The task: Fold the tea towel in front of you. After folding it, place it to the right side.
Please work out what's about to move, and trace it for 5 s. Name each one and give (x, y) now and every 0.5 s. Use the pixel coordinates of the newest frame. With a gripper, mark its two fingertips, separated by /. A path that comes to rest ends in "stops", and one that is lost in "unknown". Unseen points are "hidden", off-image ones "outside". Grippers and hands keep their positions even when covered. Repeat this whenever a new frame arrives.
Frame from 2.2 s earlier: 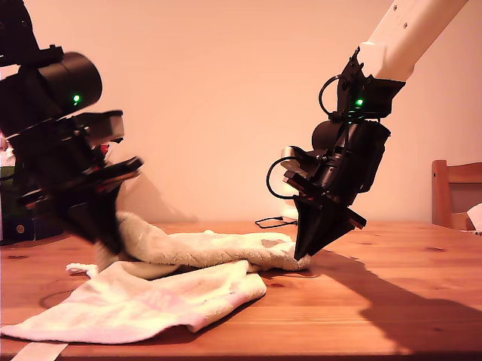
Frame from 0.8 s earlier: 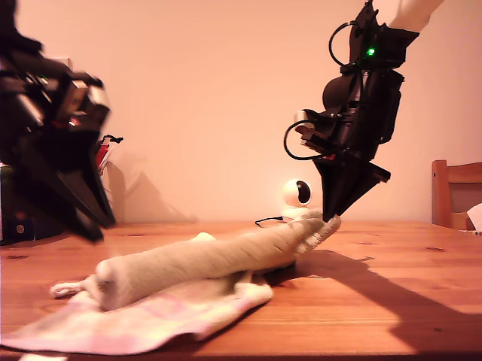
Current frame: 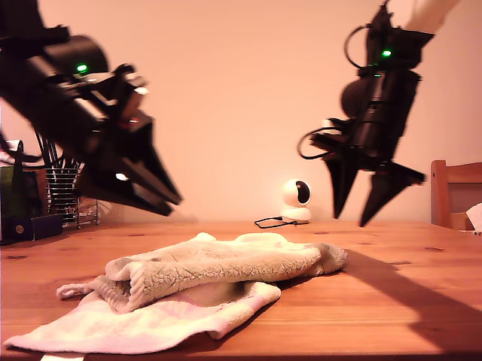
fluffy beige towel: (205, 272) (205, 272) (205, 272) (198, 271) (191, 269) (188, 268) (191, 263) (198, 244) (192, 249) (184, 256) (180, 261)
white and pink tea towel: (163, 299) (163, 299) (163, 299) (167, 298) (172, 298) (175, 297) (177, 297) (183, 295) stops
robot's left gripper: (172, 213)/(180, 204) (177, 213)/(185, 206) (178, 212)/(187, 204) (175, 216)/(183, 208) (171, 220)/(180, 212) (181, 253)/(185, 251) (192, 285)/(193, 285) (199, 281)/(199, 281) (187, 278)/(187, 278) (143, 181)/(143, 180) (121, 165)/(122, 165)
robot's right gripper: (338, 220)/(361, 228) (330, 226)/(355, 237) (314, 251)/(340, 265) (318, 254)/(342, 265) (298, 253)/(300, 254) (294, 238)/(295, 239) (266, 209)/(268, 210) (219, 155)/(221, 156) (194, 206)/(197, 207) (188, 235)/(191, 236) (137, 232)/(155, 242)

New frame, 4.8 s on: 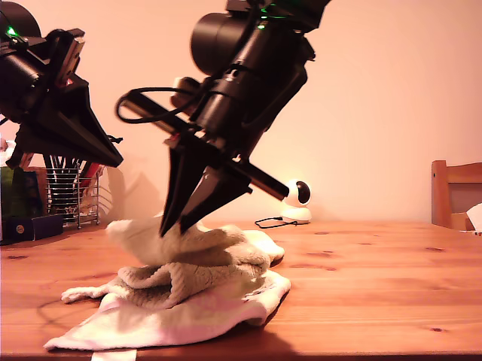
fluffy beige towel: (179, 260) (182, 262) (182, 262) (182, 263) (184, 265) (196, 269) (197, 269) (196, 269) (196, 269) (196, 268) (208, 250)
white and pink tea towel: (184, 296) (184, 296) (184, 296) (184, 296) (185, 296) (197, 300) (198, 300) (198, 300) (198, 300) (197, 301) (215, 299)
robot's left gripper: (120, 164)/(121, 164) (130, 165)/(130, 165) (143, 206)/(144, 206) (174, 263)/(174, 263) (175, 267)/(175, 266) (193, 291)/(193, 291) (194, 293)/(194, 292) (194, 293)/(194, 292) (194, 292)/(195, 291) (196, 288)/(197, 288) (188, 224)/(188, 224)
robot's right gripper: (161, 236)/(164, 237) (131, 221)/(164, 241) (177, 191)/(203, 208) (206, 201)/(237, 215) (220, 258)/(253, 269) (222, 232)/(254, 244) (247, 236)/(279, 243) (247, 254)/(280, 260) (244, 267)/(269, 273) (243, 270)/(246, 271) (259, 219)/(262, 220)

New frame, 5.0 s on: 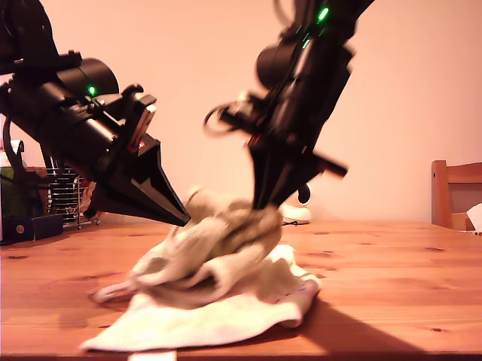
fluffy beige towel: (208, 250) (242, 230) (302, 218) (374, 218) (430, 246) (469, 250) (471, 250) (471, 253) (471, 257) stops
white and pink tea towel: (215, 299) (253, 290) (263, 288) (269, 288) stops
robot's left gripper: (188, 224)/(188, 224) (188, 230)/(188, 230) (199, 227)/(199, 227) (203, 227)/(203, 227) (196, 228)/(197, 228) (193, 231)/(193, 230) (192, 233)/(192, 232) (192, 232)/(193, 232) (188, 238)/(190, 237) (213, 279)/(228, 274) (224, 285)/(235, 306)
robot's right gripper: (259, 219)/(262, 220) (285, 194)/(287, 195) (323, 164)/(325, 165) (398, 173)/(401, 174) (480, 231)/outside outside outside outside (466, 177)/outside (356, 159)/(370, 161) (338, 150)/(351, 154)

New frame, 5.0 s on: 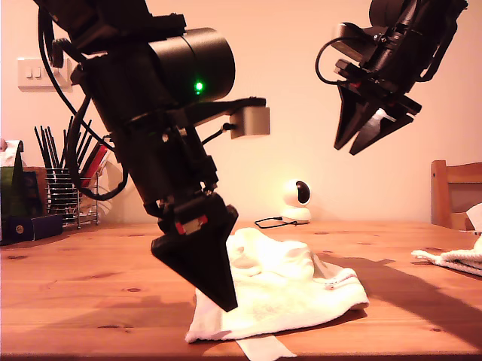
white and pink tea towel: (270, 288) (270, 290) (268, 295) (267, 296) (268, 295) (267, 290) (252, 265) (242, 217) (240, 208) (240, 190) (240, 186)
robot's left gripper: (224, 285)/(235, 306) (225, 313)/(235, 336) (219, 322)/(227, 348) (224, 310)/(236, 329) (231, 326)/(244, 351) (228, 323)/(237, 341) (216, 272)/(217, 272) (217, 155)/(217, 155) (216, 150)/(216, 150) (218, 122)/(219, 121) (225, 99)/(226, 98)
robot's right gripper: (338, 150)/(351, 154) (334, 147)/(347, 151) (330, 144)/(342, 149) (329, 143)/(342, 148) (329, 143)/(341, 148) (326, 141)/(338, 146) (309, 144)/(319, 149) (275, 143)/(288, 152) (237, 144)/(253, 152) (240, 148)/(258, 154) (241, 151)/(261, 158)

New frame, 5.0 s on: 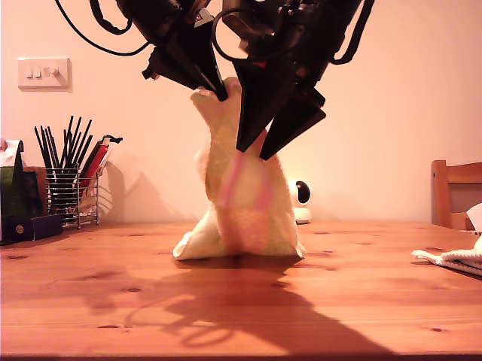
white and pink tea towel: (240, 186) (239, 184) (239, 180) (236, 174) (236, 174) (245, 205) (262, 207) (266, 200) (274, 198) stops
robot's left gripper: (225, 99)/(226, 98) (225, 96)/(226, 95) (228, 90)/(229, 89) (213, 87)/(214, 86) (209, 90)/(210, 89) (204, 110)/(215, 98) (232, 110)/(245, 95) (248, 163)/(260, 161) (270, 243)/(273, 244) (265, 232)/(265, 232) (268, 171)/(269, 171)
robot's right gripper: (241, 151)/(261, 158) (235, 136)/(258, 147) (253, 145)/(277, 149) (273, 151)/(289, 151) (277, 150)/(278, 150) (271, 148)/(272, 148) (284, 132)/(285, 132) (288, 123)/(289, 123) (301, 122)/(301, 122) (306, 122)/(307, 122) (307, 121)/(308, 122)

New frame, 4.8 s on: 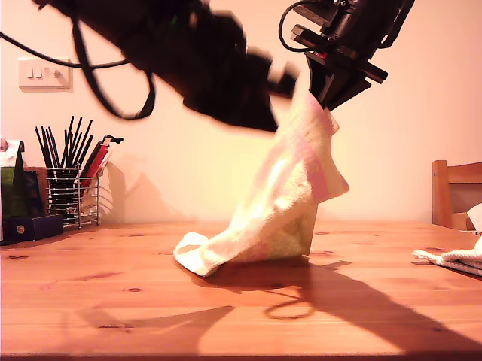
white and pink tea towel: (276, 197) (272, 195) (269, 194) (267, 191) (265, 185) (259, 177) (243, 177) (222, 177) (196, 132) (201, 147) (184, 159)
robot's left gripper: (272, 127)/(272, 127) (277, 168)/(280, 171) (251, 203)/(274, 230) (267, 207)/(287, 234) (247, 163)/(265, 186) (245, 50)/(269, 70) (248, 27)/(256, 30) (208, 17)/(208, 17) outside outside (181, 58)/(181, 58)
robot's right gripper: (308, 122)/(308, 122) (302, 119)/(303, 119) (295, 115)/(296, 115) (291, 112)/(292, 113) (291, 110)/(291, 110) (300, 111)/(300, 111) (303, 111)/(304, 111) (301, 110)/(302, 111) (310, 48)/(310, 48) (336, 46)/(337, 46) (292, 47)/(293, 46)

